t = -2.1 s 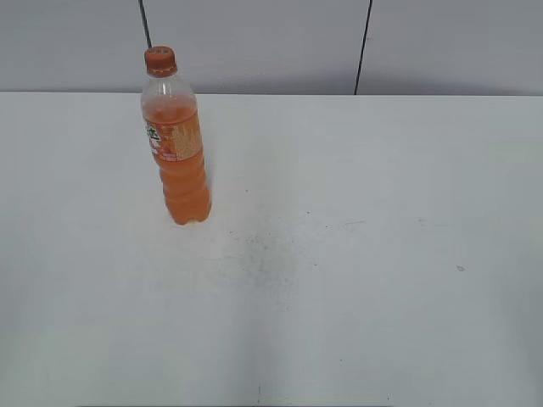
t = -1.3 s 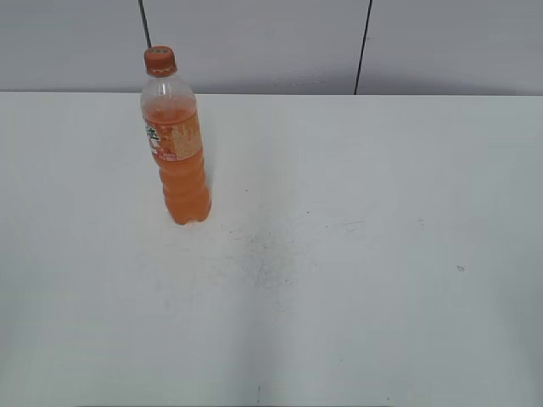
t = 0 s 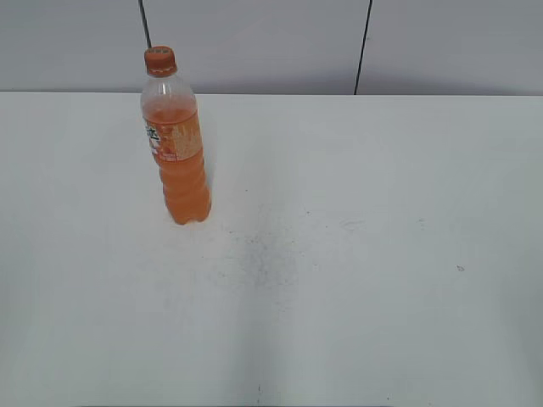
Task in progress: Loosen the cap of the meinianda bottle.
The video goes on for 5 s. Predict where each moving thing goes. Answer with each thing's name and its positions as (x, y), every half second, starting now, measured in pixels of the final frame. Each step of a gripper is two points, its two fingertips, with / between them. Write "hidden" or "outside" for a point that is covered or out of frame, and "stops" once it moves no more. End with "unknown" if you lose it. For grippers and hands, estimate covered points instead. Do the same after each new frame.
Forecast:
orange soda bottle: (176, 144) (176, 144) (176, 144) (176, 144) (176, 144) (176, 144) (177, 144) (184, 144) (216, 152) (314, 176) (338, 190)
orange bottle cap: (160, 60) (160, 60) (160, 60) (160, 60) (160, 60) (160, 60) (160, 60) (168, 60) (205, 68) (318, 91) (354, 110)
robot's left gripper: outside outside outside outside (43, 160)/(54, 182) (138, 165)/(150, 188) (185, 157)/(193, 182) (188, 163)/(194, 181) (225, 173)/(230, 193) (325, 201)/(330, 226) (336, 210)/(341, 236)

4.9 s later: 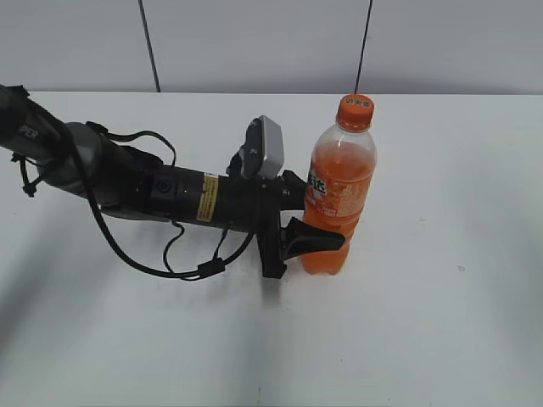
robot's right gripper: outside (532, 62)/outside (351, 77)/(389, 68) (339, 98)/(372, 90) (337, 110)/(365, 102) (356, 116)/(354, 95) (360, 106)/(353, 70) (336, 67)/(382, 57) (329, 102)/(358, 98) (340, 112)/(340, 92) (338, 115)/(340, 75)

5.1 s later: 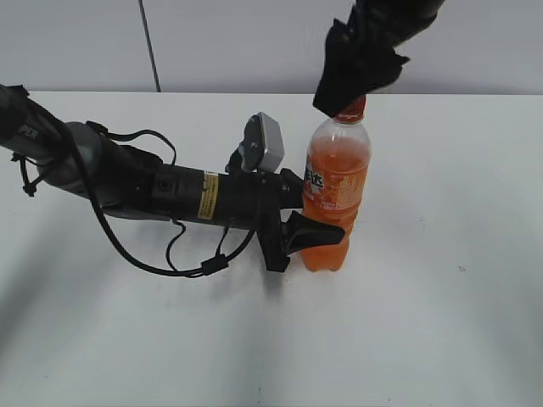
robot's right gripper: (330, 103)/(351, 64) (330, 87)/(370, 81) (334, 101)/(356, 96) (348, 109)/(342, 87) (338, 71)/(374, 51) (336, 110)/(375, 104) (331, 113)/(360, 108) (350, 125)/(347, 103) (362, 126)/(349, 100) (360, 88)/(371, 48) (332, 88)/(378, 82)

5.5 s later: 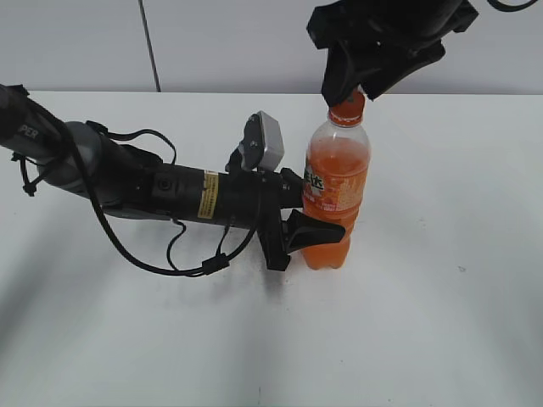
orange bottle cap: (346, 106) (347, 105) (351, 101) (356, 93) (420, 70) (476, 88) (471, 176) (435, 221) (422, 228) (416, 233) (416, 233)
robot's left gripper: (334, 207)/(341, 230) (334, 207)/(341, 230) (334, 206)/(340, 228) (334, 207)/(341, 229) (334, 208)/(341, 230) (334, 208)/(341, 231) (335, 209)/(341, 232) (335, 207)/(341, 230) (335, 208)/(341, 230) (331, 205)/(338, 233) (285, 218)/(283, 253)
robot's right gripper: (334, 98)/(365, 92) (337, 99)/(359, 93) (359, 108)/(352, 86) (358, 106)/(350, 83) (387, 75)/(390, 53) (500, 71)/(522, 65) (450, 189)/(470, 186) (424, 219)/(442, 218) (411, 225)/(450, 223) (412, 219)/(452, 218) (417, 202)/(458, 200)

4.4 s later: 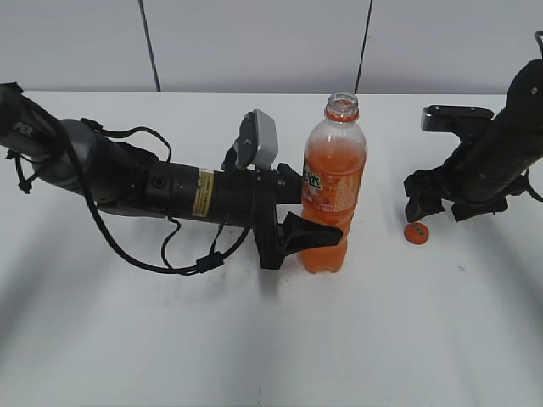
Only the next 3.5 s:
robot's left gripper: (331, 205)/(338, 233) (312, 215)/(314, 253) (211, 156)/(220, 182) (10, 92)/(50, 111) outside/(1, 88) outside outside outside
robot's right gripper: (412, 219)/(451, 218) (415, 212)/(455, 210) (443, 154)/(485, 142) (523, 51)/outside outside outside outside outside

